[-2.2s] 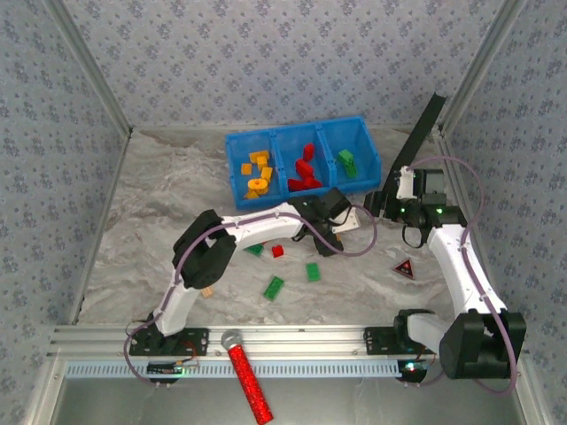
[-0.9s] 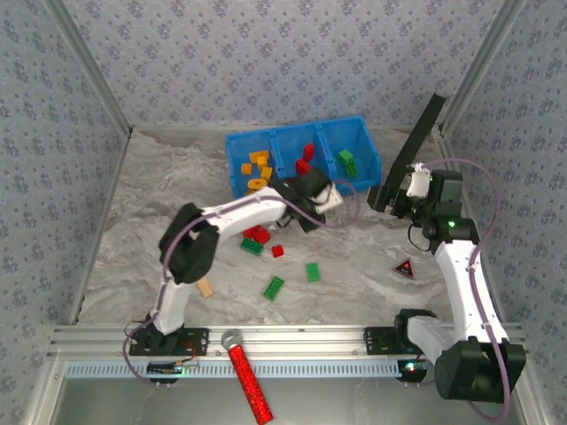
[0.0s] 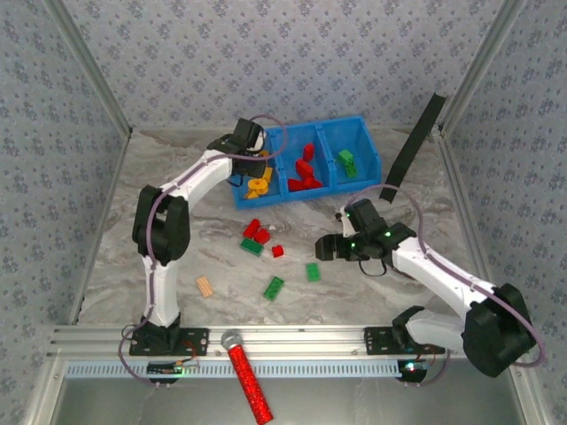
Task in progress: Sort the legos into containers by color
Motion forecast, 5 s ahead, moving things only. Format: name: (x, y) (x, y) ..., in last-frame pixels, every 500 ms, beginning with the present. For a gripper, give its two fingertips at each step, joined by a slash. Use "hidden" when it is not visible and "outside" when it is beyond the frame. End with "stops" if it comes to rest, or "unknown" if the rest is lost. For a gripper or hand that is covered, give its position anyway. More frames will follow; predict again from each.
blue three-compartment bin: (303, 161) (303, 161) (303, 161) (303, 161) (302, 161) (299, 159) (299, 159) (299, 159) (287, 165) (282, 170) (282, 170)
small yellow brick: hidden hidden hidden (257, 176) (257, 176) (255, 174) (255, 174) (255, 174) (240, 174) stops
bright green brick: (313, 272) (313, 272) (313, 272) (321, 264) (350, 188) (350, 178) (353, 167) (349, 169) (331, 185) (330, 194) (330, 194)
robot's left gripper: (251, 167)/(258, 168) (253, 177)/(262, 179) (250, 178)/(266, 181) (230, 157)/(252, 160) (200, 162)/(227, 166) (195, 180)/(222, 184) (200, 182)/(226, 186) (200, 182)/(227, 186) (201, 186)/(227, 190) stops
robot's right gripper: (319, 251)/(343, 251) (309, 271)/(333, 267) (303, 270)/(321, 265) (314, 261)/(323, 259) (346, 175)/(354, 173) (348, 174)/(355, 173) (351, 163)/(358, 161) (345, 165)/(352, 164) (329, 185)/(337, 183) (324, 190)/(339, 186) (310, 181)/(326, 174)

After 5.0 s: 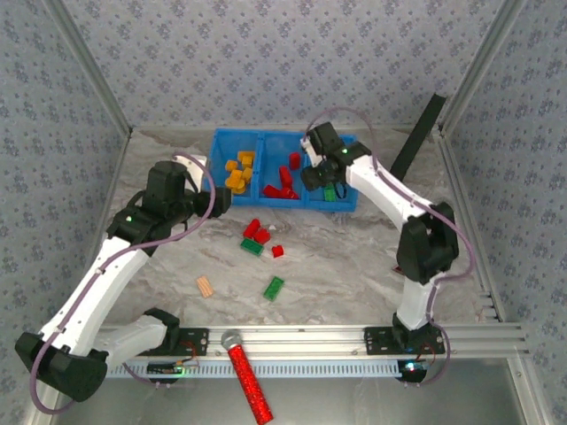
long green brick: (274, 288) (274, 288) (274, 288) hidden hidden hidden hidden hidden (319, 187) stops
robot's left gripper: (199, 187)/(226, 192) (182, 191)/(214, 198) (169, 194)/(203, 201) (171, 197)/(205, 203) (173, 198)/(206, 204) (189, 203)/(222, 209) (234, 215)/(261, 228) (269, 234)/(283, 253) (274, 237)/(287, 256) (275, 240)/(287, 258) (277, 244)/(285, 254)
robot's right gripper: (310, 181)/(325, 174) (286, 264)/(283, 238) (282, 303)/(270, 283) (279, 297)/(270, 281) (279, 278)/(277, 271) (331, 172)/(336, 167) (334, 162)/(340, 160) (325, 172)/(333, 169) stops

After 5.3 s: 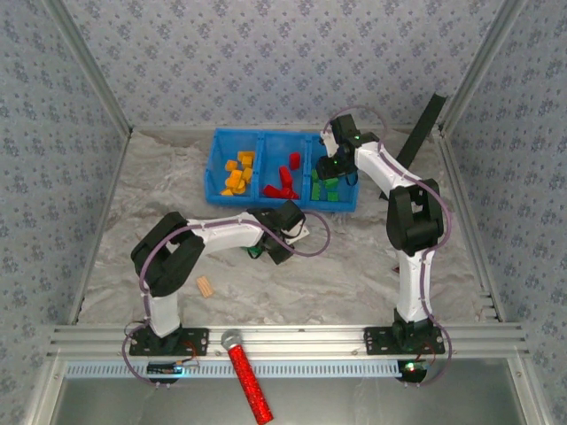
robot's left gripper: (280, 248)/(284, 253) (274, 184)/(280, 188) (277, 163)/(283, 165) (276, 162)/(286, 165) (271, 159)/(285, 164) (238, 136)/(259, 141) (195, 170)/(221, 173) (182, 187)/(210, 188) (178, 190)/(206, 190) stops
robot's right gripper: (322, 174)/(334, 171) (327, 169)/(339, 166) (328, 180)/(341, 178) (326, 175)/(339, 172) (318, 179)/(332, 175) (276, 213)/(287, 204) (257, 233)/(269, 223) (257, 234)/(269, 224) (252, 239)/(264, 228) (251, 243)/(262, 234) (264, 233)/(273, 226)

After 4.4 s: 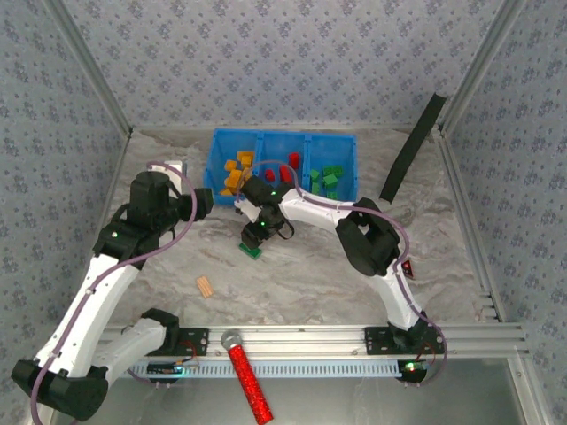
small red brick: (269, 175) hidden (269, 175) (269, 175) (270, 173) (270, 169) (271, 165) (271, 165) (271, 164) (269, 163) (266, 160)
robot's left gripper: (179, 193)/(206, 192) (177, 193)/(205, 192) (178, 195)/(205, 194) (177, 197)/(205, 196) (177, 197)/(204, 197) (170, 199)/(202, 198) (168, 198)/(201, 198) (169, 200)/(202, 199) (198, 220)/(228, 223) (230, 231)/(255, 238) (238, 225)/(261, 231)
robot's right gripper: (251, 244)/(263, 234) (260, 238)/(268, 231) (277, 198)/(287, 192) (278, 183)/(290, 176) (276, 186)/(288, 177) (251, 235)/(265, 220) (248, 252)/(263, 237) (260, 248)/(266, 242) (312, 194)/(320, 190) (316, 183)/(324, 179) (318, 181)/(331, 176)

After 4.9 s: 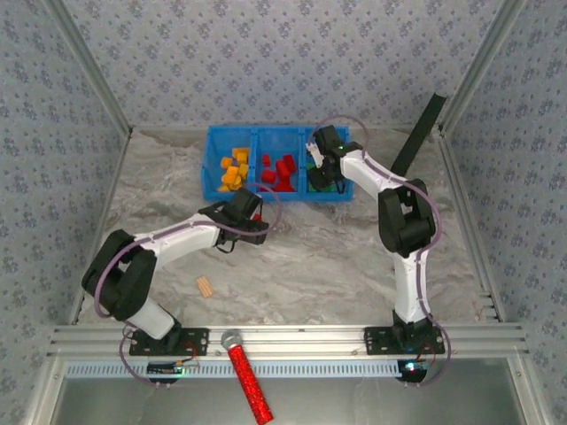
long red brick: (254, 224) (255, 225) (255, 226) hidden hidden hidden hidden (283, 152) stops
robot's left gripper: (237, 224)/(260, 231) (245, 221)/(264, 227) (253, 223)/(259, 225) (269, 187)/(275, 188) (274, 153)/(280, 154) (287, 141)/(293, 141) (280, 149)/(292, 150) (268, 127)/(287, 129) (194, 157)/(228, 161) (150, 216)/(182, 212) (159, 208)/(189, 205)
robot's right gripper: (317, 182)/(329, 177) (317, 181)/(331, 175) (320, 168)/(335, 161) (335, 196)/(354, 190) (344, 225)/(364, 222) (344, 231)/(364, 229) (344, 226)/(365, 224) (342, 220)/(365, 216) (351, 218)/(384, 213) (360, 207)/(391, 203) (380, 207)/(411, 208)

